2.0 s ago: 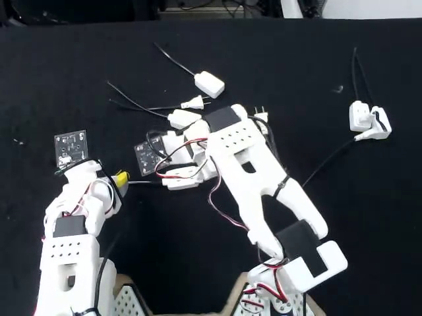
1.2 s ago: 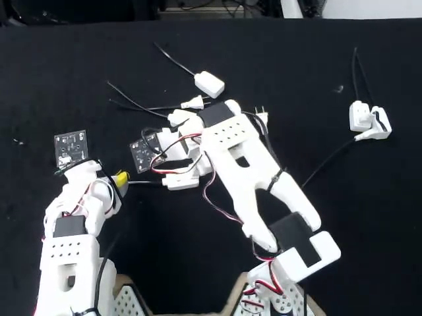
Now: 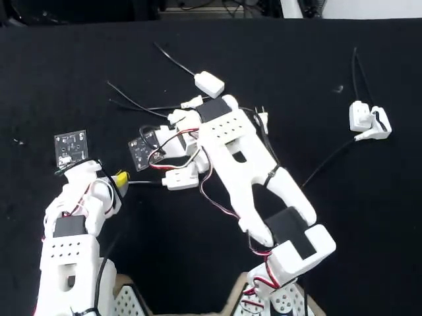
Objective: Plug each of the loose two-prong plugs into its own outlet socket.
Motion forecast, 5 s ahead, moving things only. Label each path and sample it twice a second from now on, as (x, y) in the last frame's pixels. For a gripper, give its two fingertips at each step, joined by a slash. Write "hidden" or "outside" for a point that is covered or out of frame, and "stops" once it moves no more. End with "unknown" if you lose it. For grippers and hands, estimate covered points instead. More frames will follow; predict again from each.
white two-prong plug with black cord: (192, 170) (192, 170) (190, 171) (189, 172) (191, 178) (194, 185) (205, 196) (215, 204) (215, 209) (218, 203) (217, 201)
right gripper: (192, 176)/(189, 164) (192, 176)/(189, 164) (191, 177)/(187, 165) (189, 178)/(185, 167) (193, 181)/(188, 169) (198, 186)/(193, 175) (207, 200)/(206, 188) (212, 209)/(217, 197) (212, 215)/(217, 203) (215, 209)/(220, 197) (214, 207)/(219, 195)

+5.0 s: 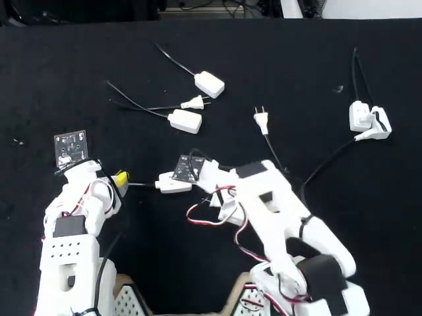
white two-prong plug with black cord: (217, 201) (212, 183) hidden hidden hidden hidden hidden hidden hidden (185, 171) (185, 171)
left gripper: (99, 179)/(126, 174) (99, 178)/(127, 173) (94, 152)/(129, 147) (112, 134)/(149, 135) (123, 140)/(156, 149) (116, 151)/(147, 162) (110, 155)/(142, 161) (103, 160)/(137, 160) (102, 172)/(135, 171) (105, 189)/(136, 191) (105, 196)/(136, 198)
right gripper: (214, 207)/(219, 195) (209, 189)/(215, 177) (200, 165)/(208, 155) (180, 157)/(190, 148) (164, 168)/(173, 158) (156, 182)/(164, 171) (156, 185)/(164, 174) (156, 189)/(163, 178) (165, 186)/(169, 175) (180, 180)/(178, 168) (186, 177)/(182, 166)

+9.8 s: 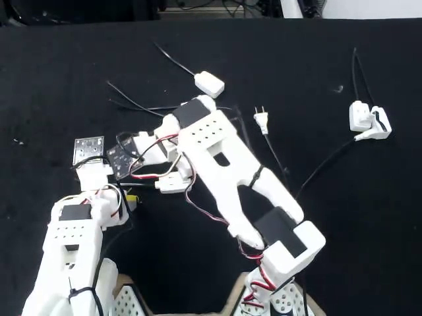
white outlet socket with black cord: (174, 182) (174, 182) (172, 179) (169, 176) (168, 175) (167, 177) (176, 165) (206, 135) hidden hidden (339, 116)
white two-prong plug with black cord: (184, 171) (181, 175) (178, 172) (176, 169) (173, 169) hidden hidden hidden hidden hidden hidden
left gripper: (105, 196)/(136, 198) (105, 196)/(136, 198) (103, 195)/(133, 195) (100, 194)/(130, 193) (59, 184)/(85, 172) (37, 191)/(59, 175) stops
right gripper: (185, 177)/(180, 165) (182, 181)/(177, 169) (179, 178)/(175, 166) (176, 175)/(173, 163) (172, 174)/(173, 163) (171, 179)/(171, 167) (179, 167)/(181, 156) (225, 132)/(235, 125) (308, 113)/(320, 113) (326, 113)/(339, 115) (336, 107)/(350, 110)

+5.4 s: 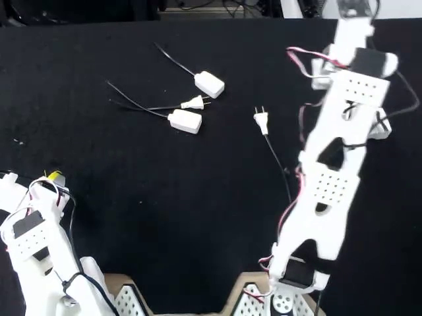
white outlet socket with black cord: (185, 121) (185, 121) (185, 121) (185, 121) hidden hidden hidden (204, 192) stops
left gripper: (36, 189)/(59, 172) (40, 185)/(63, 169) (44, 182)/(69, 167) (45, 182)/(70, 167) (45, 182)/(70, 168) (45, 182)/(70, 168) (66, 187)/(93, 178) (71, 185)/(98, 178) stops
right gripper: (334, 86)/(353, 90) (282, 83)/(301, 84) (201, 119)/(217, 108) (181, 134)/(194, 118) (175, 152)/(186, 135) (169, 169)/(179, 152) (201, 200)/(208, 182) (224, 180)/(238, 165) (264, 142)/(282, 137) (256, 121)/(274, 120) (271, 118)/(282, 118)

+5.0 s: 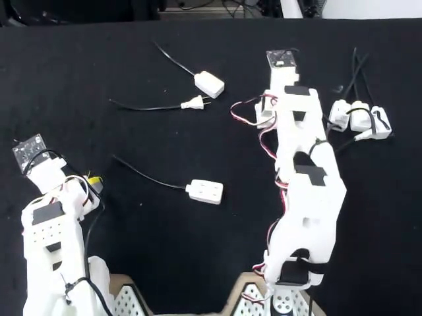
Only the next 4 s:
white two-prong plug with black cord: hidden hidden hidden hidden (175, 159) (174, 163) hidden hidden (160, 186)
left gripper: (73, 186)/(100, 178) (73, 186)/(100, 178) (72, 185)/(100, 178) (72, 184)/(100, 178) (70, 181)/(99, 175) (92, 170)/(125, 169) (117, 165)/(151, 173) (120, 167)/(153, 176) (115, 170)/(148, 175)
right gripper: (271, 118)/(282, 118) (252, 151)/(262, 147) (236, 166)/(245, 159) (220, 180)/(228, 172) (192, 177)/(200, 169) (172, 171)/(181, 162) (164, 181)/(171, 172) (159, 189)/(166, 179) (160, 193)/(166, 183)

